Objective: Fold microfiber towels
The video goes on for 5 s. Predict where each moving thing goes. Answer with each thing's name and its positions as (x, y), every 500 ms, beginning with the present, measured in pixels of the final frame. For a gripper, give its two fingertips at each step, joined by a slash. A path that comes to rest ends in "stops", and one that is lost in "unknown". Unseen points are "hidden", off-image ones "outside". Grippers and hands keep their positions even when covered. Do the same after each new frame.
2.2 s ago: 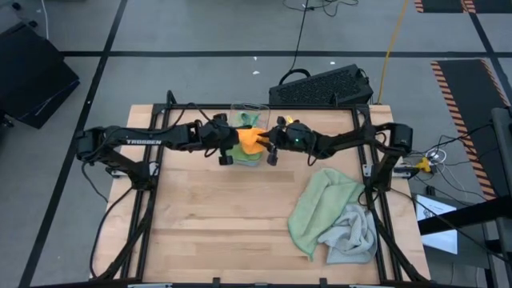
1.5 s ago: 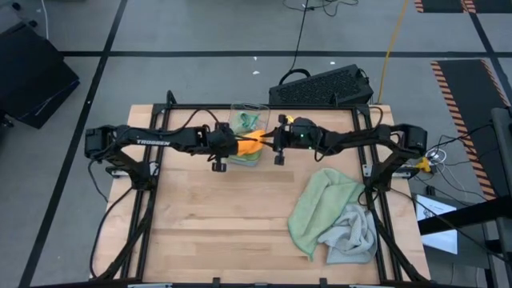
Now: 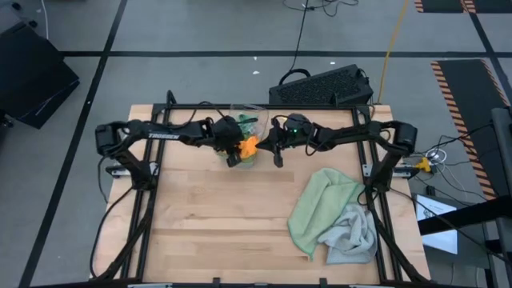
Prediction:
robot's left gripper: (240, 145)/(242, 151) (239, 141)/(241, 147) (224, 139)/(227, 144) (226, 148)/(226, 148) (240, 139)/(240, 139) (229, 144)/(231, 148) (220, 128)/(224, 136) (224, 147)/(225, 148) (225, 152)/(226, 153) (218, 132)/(222, 138) (254, 153)/(255, 159)
robot's right gripper: (255, 146)/(255, 146) (270, 145)/(270, 145) (281, 150)/(281, 150) (280, 159)/(280, 159) (280, 164)/(280, 164) (281, 165)/(281, 165) (282, 166)/(282, 166) (281, 165)/(281, 165) (282, 165)/(282, 165) (282, 166)/(282, 166) (296, 181)/(296, 180)

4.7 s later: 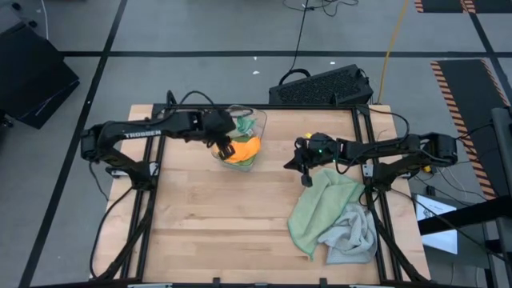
light green towel: (321, 208) (321, 208) (321, 208) (321, 208) (319, 201) (312, 192) (310, 188) stops
robot's left gripper: (228, 133)/(231, 139) (271, 176)/(272, 182) (288, 218)/(284, 231) (294, 223)/(290, 232) (293, 210)/(293, 211) (271, 181)/(272, 181) (271, 178)/(271, 178) (271, 171)/(271, 172) (272, 170)/(272, 170) (270, 181)/(272, 187) (282, 194)/(284, 204)
robot's right gripper: (283, 167)/(283, 167) (300, 190)/(300, 188) (306, 185)/(307, 181) (307, 183)/(308, 180) (307, 184)/(308, 180) (304, 205)/(304, 201) (292, 216)/(292, 204) (297, 210)/(299, 198) (299, 194)/(300, 191) (300, 189)/(300, 189) (307, 172)/(307, 172)

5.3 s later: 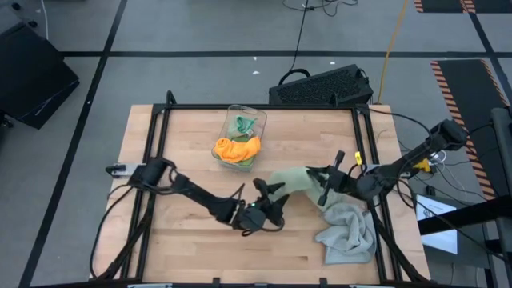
robot's left gripper: (285, 184)/(289, 195) (284, 165)/(291, 177) (289, 177)/(289, 177) (287, 181)/(287, 181) (284, 175)/(284, 175) (284, 175)/(285, 175) (285, 173)/(285, 173) (283, 170)/(283, 170) (281, 181)/(284, 189) (291, 183)/(295, 193) (296, 183)/(298, 188)
robot's right gripper: (305, 168)/(305, 168) (302, 162)/(303, 162) (303, 170)/(304, 167) (305, 200)/(305, 188) (298, 207)/(299, 195) (292, 199)/(294, 189) (291, 186)/(294, 179) (291, 184)/(292, 183) (300, 186)/(300, 186) (301, 187)/(301, 187) (299, 181)/(299, 181)

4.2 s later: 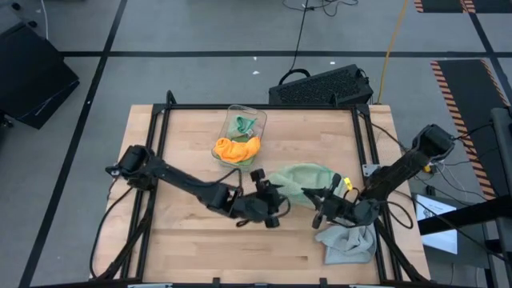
light green towel: (306, 185) (305, 184) (305, 184) (305, 183) (306, 184) (306, 184) (307, 185) (309, 185) (308, 185) (308, 185) (290, 201)
robot's left gripper: (284, 184)/(287, 195) (292, 179)/(296, 189) (292, 178)/(296, 186) (288, 179)/(288, 180) (291, 184)/(292, 184) (291, 184)/(291, 186) (275, 181)/(281, 190) (274, 187)/(280, 196) (275, 191)/(282, 201) (283, 197)/(284, 199) (267, 205)/(267, 205)
robot's right gripper: (301, 189)/(301, 189) (299, 185)/(299, 185) (298, 177)/(298, 177) (298, 179)/(298, 179) (294, 197)/(296, 187) (295, 188)/(295, 188) (310, 168)/(310, 168) (314, 159)/(314, 159) (313, 156)/(313, 156) (313, 156)/(313, 156) (313, 181)/(313, 181)

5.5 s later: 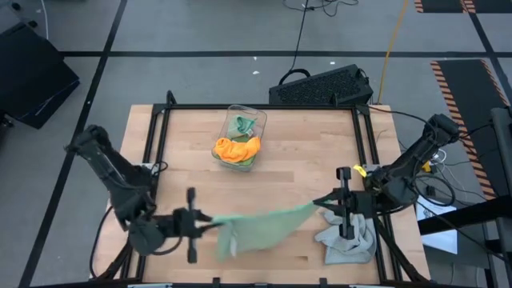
light green towel: (259, 228) (255, 225) (255, 225) (248, 211) (243, 205) (240, 197) stops
robot's left gripper: (228, 223)/(228, 223) (225, 214)/(225, 214) (216, 227)/(216, 227) (213, 181)/(213, 181) (217, 209)/(217, 210) (203, 164)/(203, 164) (205, 166)/(205, 167) (203, 179)/(203, 179) (203, 187)/(203, 188) (206, 197)/(206, 197) (205, 196)/(205, 197)
robot's right gripper: (314, 202)/(314, 202) (303, 200)/(303, 200) (298, 216)/(298, 216) (284, 174)/(284, 174) (282, 185)/(282, 185) (286, 167)/(286, 167) (284, 175)/(284, 175) (276, 190)/(276, 190) (276, 199)/(276, 199) (274, 210)/(274, 210) (273, 216)/(273, 213)

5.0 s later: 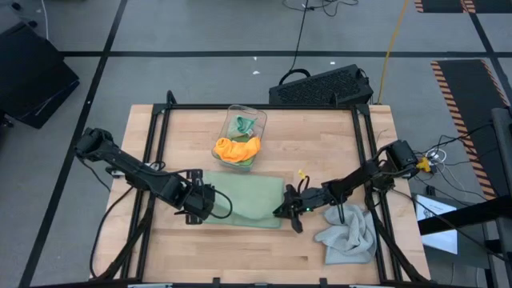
light green towel: (239, 199) (239, 199) (239, 199) (239, 199) (239, 199) (239, 200) (239, 201) (239, 202) (239, 202) (239, 202) (238, 211)
robot's left gripper: (205, 196)/(205, 197) (204, 194)/(204, 200) (200, 205)/(200, 211) (192, 212)/(192, 217) (192, 208)/(191, 213) (192, 213)/(192, 213) (192, 223)/(192, 223) (190, 221)/(190, 224) (192, 207)/(193, 212) (203, 203)/(204, 205) (195, 210)/(195, 210)
robot's right gripper: (273, 216)/(273, 213) (282, 234)/(278, 226) (284, 235)/(281, 227) (285, 222)/(282, 213) (290, 217)/(287, 208) (290, 216)/(287, 207) (290, 216)/(288, 208) (291, 219)/(289, 211) (289, 214)/(287, 206) (270, 215)/(270, 212) (279, 223)/(279, 223)

